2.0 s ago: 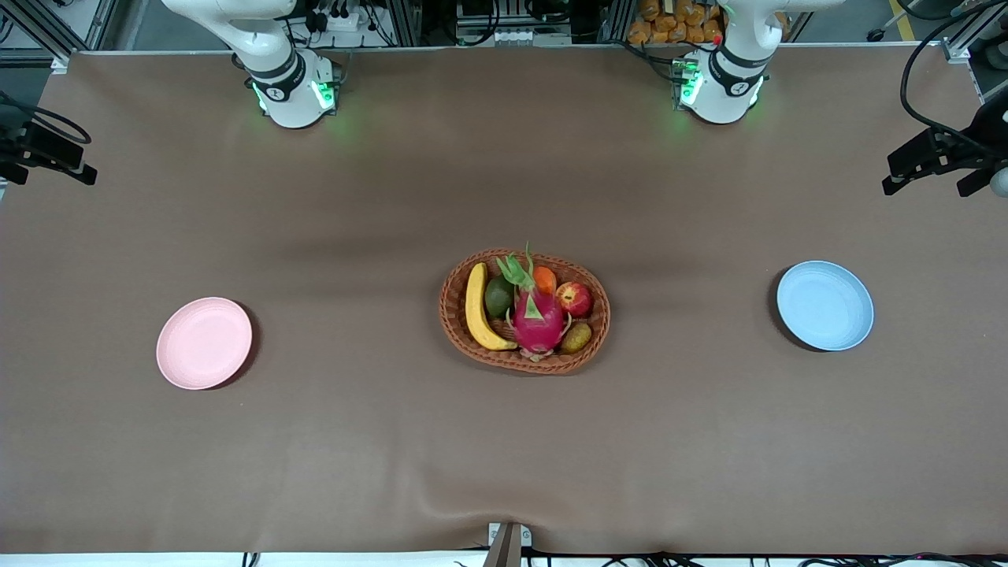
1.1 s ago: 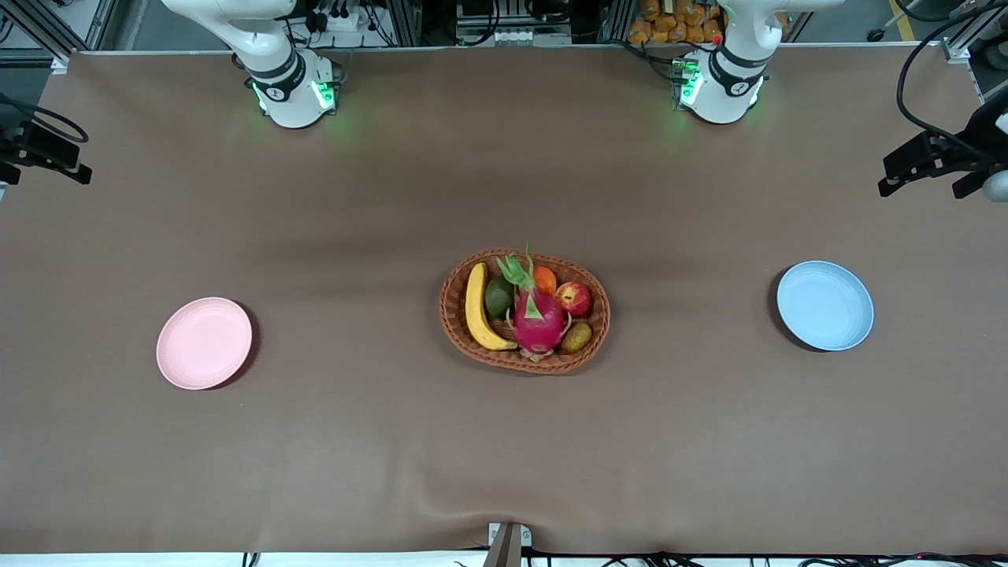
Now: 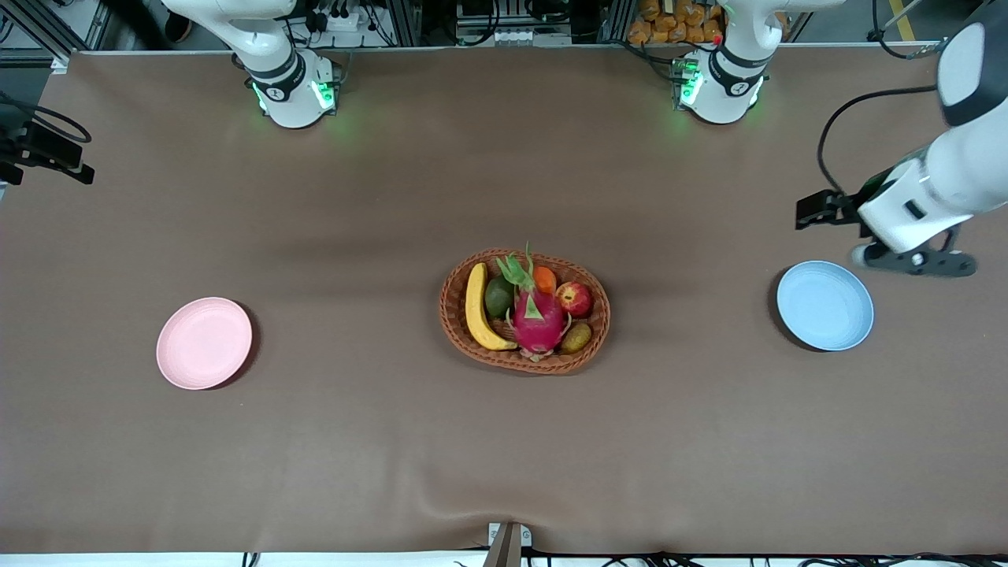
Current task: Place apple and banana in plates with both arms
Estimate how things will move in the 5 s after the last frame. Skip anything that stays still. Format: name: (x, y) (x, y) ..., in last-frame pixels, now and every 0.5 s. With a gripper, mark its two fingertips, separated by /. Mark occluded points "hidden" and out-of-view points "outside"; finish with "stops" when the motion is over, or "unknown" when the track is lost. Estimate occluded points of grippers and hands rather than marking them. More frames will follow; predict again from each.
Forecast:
red apple: (573, 299) (573, 299) (573, 299) (573, 299) (573, 299) (573, 299) (573, 300) (573, 302) (572, 303) (578, 306) (600, 294)
robot's left gripper: (800, 224)/(859, 231) (723, 246)/(776, 259) (665, 261)/(711, 285) (626, 273)/(665, 303) (587, 274)/(621, 305) (582, 277)/(614, 308) (567, 279)/(598, 309) (562, 282)/(592, 312) (562, 287)/(590, 315) (570, 296)/(593, 319) (590, 272)/(617, 294)
robot's right gripper: (23, 178)/(90, 178) (29, 179)/(96, 178) (34, 180)/(100, 178) (44, 182)/(109, 180) (71, 201)/(135, 196) (118, 238)/(179, 230) (198, 284)/(249, 274) (280, 319)/(325, 307) (324, 331)/(368, 317) (378, 328)/(422, 318) (412, 319)/(456, 317)

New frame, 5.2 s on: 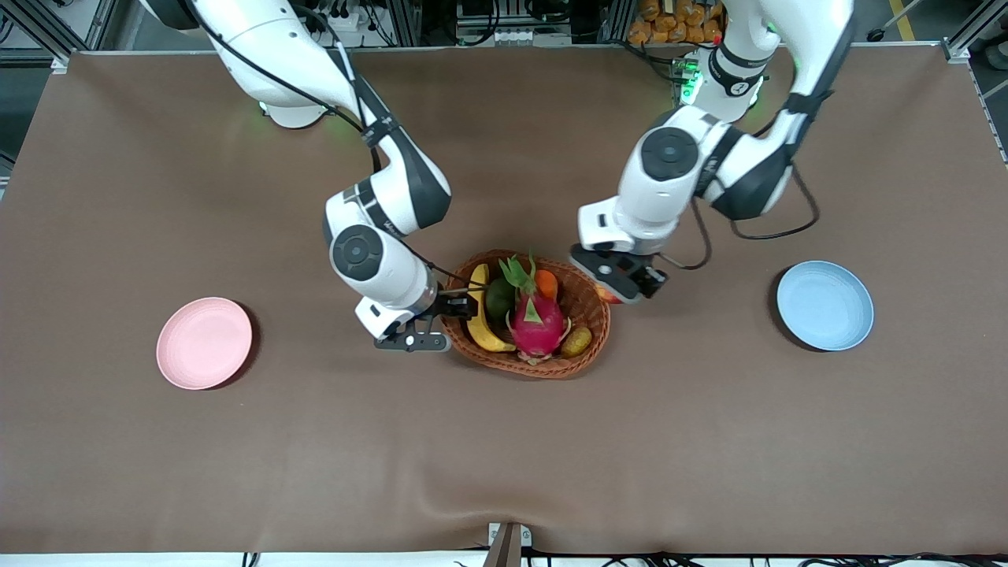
red apple: (610, 288) (691, 299) (773, 310) (827, 311) (837, 312) (838, 310) (835, 307) stops
yellow banana: (480, 315) (481, 315) (482, 315) (482, 315) (482, 315) (481, 316) (479, 317) (449, 313) (348, 316) (290, 321) (257, 325)
robot's left gripper: (605, 272)/(634, 294) (682, 288)/(717, 303) (761, 298)/(800, 308) (813, 303)/(850, 311) (827, 303)/(861, 310) (820, 305)/(853, 312) (821, 300)/(853, 306) (815, 299)/(856, 307) (832, 306)/(877, 315) (864, 309)/(913, 320) (848, 309)/(899, 321)
robot's right gripper: (427, 316)/(468, 316) (442, 315)/(478, 317) (456, 315)/(485, 317) (463, 313)/(491, 315) (459, 314)/(487, 316) (461, 315)/(486, 317) (467, 314)/(484, 316) (440, 311)/(459, 313) (328, 314)/(347, 316) (212, 322)/(231, 322) (179, 325)/(198, 323)

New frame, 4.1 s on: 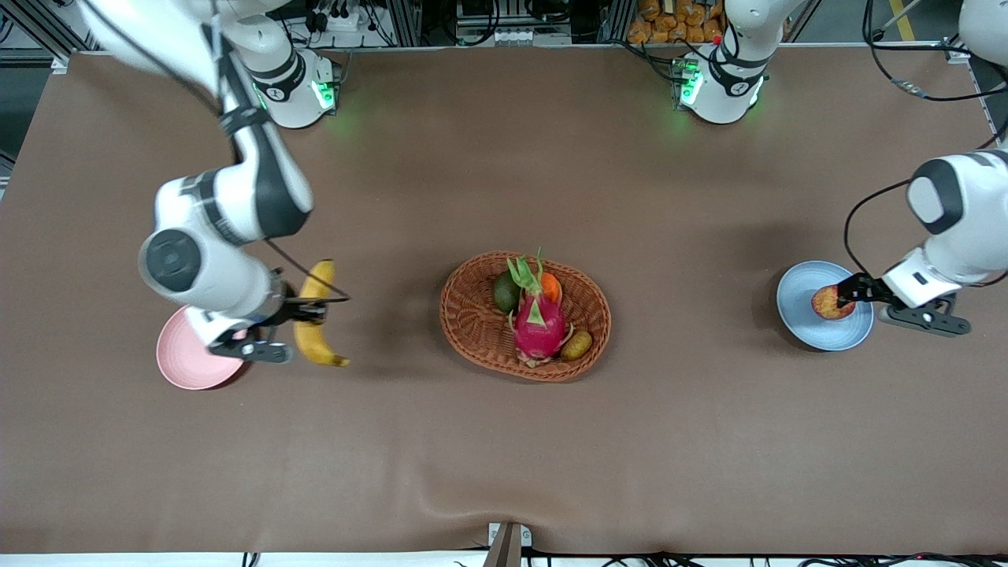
yellow banana: (313, 318) (280, 322) (247, 326) (214, 331) stops
robot's left gripper: (842, 306)/(889, 316) (863, 309)/(914, 321) (845, 305)/(897, 315) (861, 280)/(921, 289) (892, 250)/(956, 254) (917, 190)/(985, 191) (938, 173)/(1006, 172) (920, 177)/(989, 173) (909, 181)/(977, 176) stops
robot's right gripper: (297, 317)/(316, 319) (187, 322)/(206, 321) (181, 326)/(205, 324) (153, 318)/(199, 311) (99, 251)/(154, 243) (44, 185)/(109, 180) stops

